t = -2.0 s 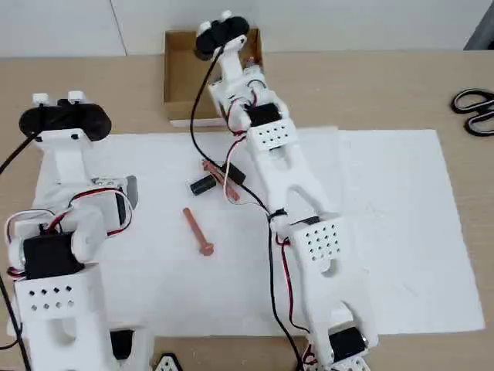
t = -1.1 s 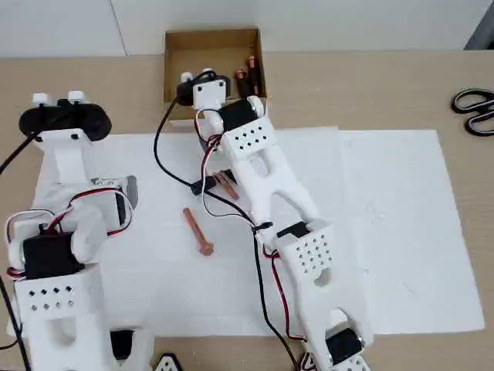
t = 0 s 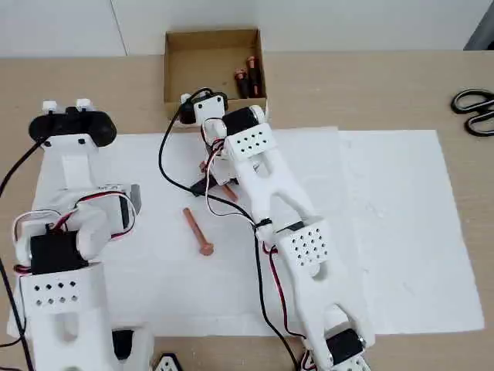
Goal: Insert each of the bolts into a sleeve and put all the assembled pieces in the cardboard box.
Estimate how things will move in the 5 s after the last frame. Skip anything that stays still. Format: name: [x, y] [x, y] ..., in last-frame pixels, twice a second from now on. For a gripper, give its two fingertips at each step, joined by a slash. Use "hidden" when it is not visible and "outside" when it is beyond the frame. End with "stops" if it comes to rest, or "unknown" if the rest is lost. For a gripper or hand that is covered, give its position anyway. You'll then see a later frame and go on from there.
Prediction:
black sleeve: [233, 172] [238, 173] [249, 168] [287, 159] [297, 162] stops
left gripper: [97, 185]/[136, 185] [97, 185]/[136, 185] [107, 185]/[144, 185] [168, 149]/[204, 153] [195, 159]/[226, 165] [203, 172]/[228, 170] [206, 175]/[225, 168] [212, 174]/[224, 168] stops
right gripper: [218, 179]/[241, 167] [234, 179]/[242, 167] [245, 173]/[251, 162] [284, 165]/[287, 153] [294, 167]/[295, 156] stops

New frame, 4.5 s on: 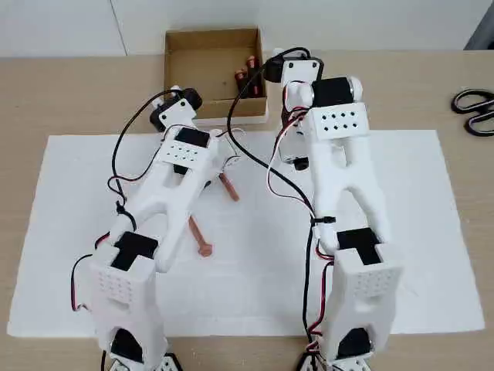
black sleeve: [297, 163] [297, 163] [297, 163] [297, 163] [300, 155] [308, 154] [308, 154] [308, 154] hidden hidden [303, 186]
copper-colored bolt: [224, 179] [224, 179] [224, 179] [224, 179] [231, 172] [226, 165] [205, 158] [185, 147] [177, 123] [189, 119] [193, 124]
left gripper: [214, 174]/[224, 168] [214, 175]/[224, 168] [215, 175]/[225, 169] [215, 175]/[225, 169] [222, 166]/[233, 162] [218, 156]/[230, 153] [199, 148]/[210, 147] [180, 135]/[192, 136] [171, 108]/[184, 109] [184, 99]/[197, 100] [187, 105]/[200, 106]
right gripper: [295, 169]/[296, 157] [295, 169]/[296, 157] [295, 169]/[296, 157] [295, 169]/[296, 157] [297, 160]/[299, 148] [304, 158]/[307, 147] [304, 158]/[307, 147] [304, 153]/[309, 143] [306, 139]/[320, 133] [309, 173]/[326, 169] [295, 192]/[312, 187]

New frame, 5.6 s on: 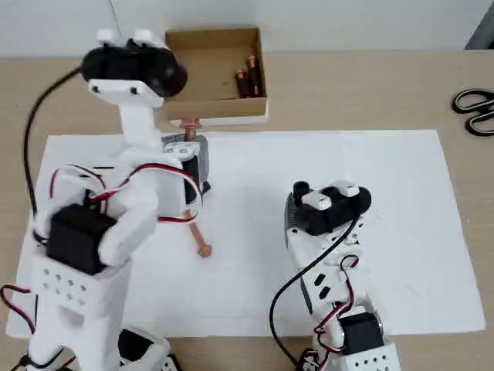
black sleeve: [302, 192] [285, 196] [280, 199] [279, 203] [277, 206] [276, 205] [276, 205] [274, 205] stops
copper-colored bolt: [190, 142] [232, 155] [255, 150] [265, 156] [270, 161] [268, 163] [267, 162] [265, 160] [258, 158] [257, 157] [255, 154]
left gripper: [184, 135]/[198, 137] [227, 148]/[240, 151] [250, 141]/[263, 143] [260, 147]/[273, 149] [264, 152]/[277, 154] [262, 154]/[275, 156] [261, 153]/[274, 155] [259, 151]/[272, 153] [253, 149]/[266, 151] [251, 148]/[264, 149] [249, 145]/[262, 146]
right gripper: [293, 196]/[310, 193] [276, 199]/[293, 196] [272, 203]/[289, 199] [270, 207]/[287, 203] [268, 209]/[286, 205] [268, 209]/[285, 205] [267, 209]/[284, 205] [266, 209]/[283, 205] stops

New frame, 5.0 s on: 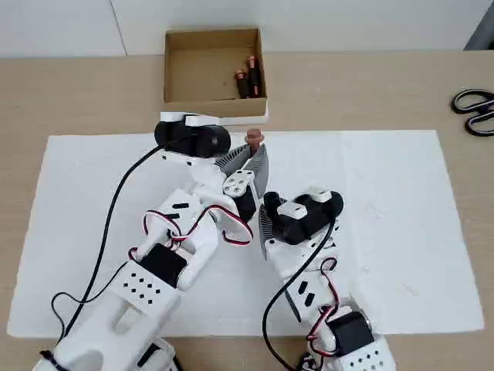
black sleeve: [272, 203] [273, 204] [274, 204] [274, 204] [274, 204] hidden hidden hidden hidden hidden [287, 168]
copper-colored bolt: [255, 154] [260, 157] [264, 158] [264, 158] [265, 159] [266, 166] [267, 176] [269, 186] [277, 193] [286, 198] [286, 167]
left gripper: [249, 145]/[262, 146] [255, 148]/[268, 150] [259, 150]/[272, 152] [259, 149]/[272, 152] [259, 150]/[272, 152] [260, 157]/[273, 159] [261, 168]/[274, 170] [263, 179]/[276, 182] [215, 174]/[236, 179] [156, 165]/[185, 174] [112, 167]/[148, 175]
right gripper: [263, 207]/[281, 203] [265, 208]/[282, 204] [266, 208]/[283, 204] [266, 208]/[283, 204] [266, 208]/[283, 204] [266, 208]/[283, 204] [266, 207]/[283, 203] [267, 206]/[284, 203] [272, 205]/[290, 201] [279, 202]/[297, 200] [278, 167]/[295, 165]

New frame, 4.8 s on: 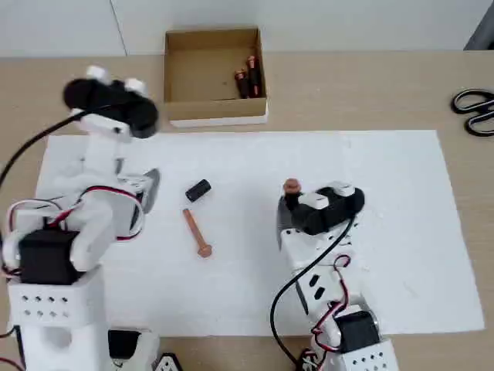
black sleeve: [293, 202] [278, 117] [263, 32] hidden hidden hidden hidden hidden [245, 87] stops
copper-colored bolt: [292, 201] [277, 115] [263, 29] hidden hidden hidden [242, 42] [241, 59] [241, 77] [241, 83] [241, 83]
assembled bolt and sleeve: [243, 89] [243, 89] [243, 89] hidden hidden hidden [232, 94] stops
left gripper: [120, 160]/[155, 170] [102, 177]/[138, 184] [83, 194]/[121, 197] [77, 197]/[115, 198] [71, 199]/[110, 198] [71, 199]/[110, 198] [71, 199]/[110, 198] [68, 200]/[107, 198] [65, 201]/[104, 197] [57, 204]/[96, 199] [59, 206]/[97, 202]
right gripper: [283, 201]/[301, 199] [269, 117]/[286, 114] [255, 33]/[272, 29] [243, 49]/[259, 45] [233, 59]/[250, 55] [230, 45]/[255, 41] [228, 31]/[260, 26] [208, 74]/[240, 67] [188, 117]/[220, 107] [174, 160]/[203, 145] [187, 194]/[204, 169]

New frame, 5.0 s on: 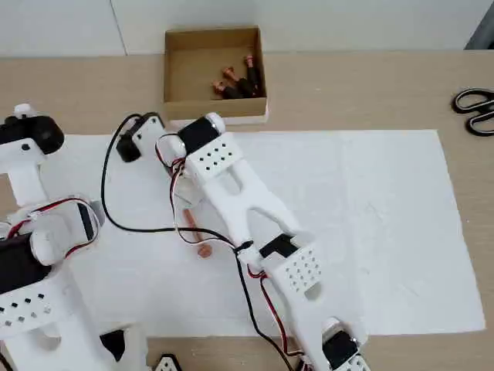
copper-colored bolt: [198, 233] [198, 233] [198, 233] [198, 233] [198, 232] [198, 229] [199, 227] [199, 225] [199, 225] [196, 229] [190, 225]
left gripper: [59, 206]/[97, 202] [59, 206]/[97, 202] [59, 206]/[97, 202] [59, 206]/[97, 202] [61, 205]/[99, 201] [66, 202]/[105, 200] [71, 200]/[110, 199] [97, 202]/[134, 201] [153, 210]/[186, 205] [177, 226]/[198, 224] [182, 226]/[195, 226]
right gripper: [187, 194]/[204, 169] [191, 199]/[199, 172] [193, 202]/[200, 176] [195, 201]/[199, 180] [204, 192]/[205, 177] [222, 176]/[225, 162] [241, 159]/[245, 147] [261, 147]/[267, 136] [284, 143]/[293, 133] [289, 142]/[298, 132] [289, 142]/[298, 132]

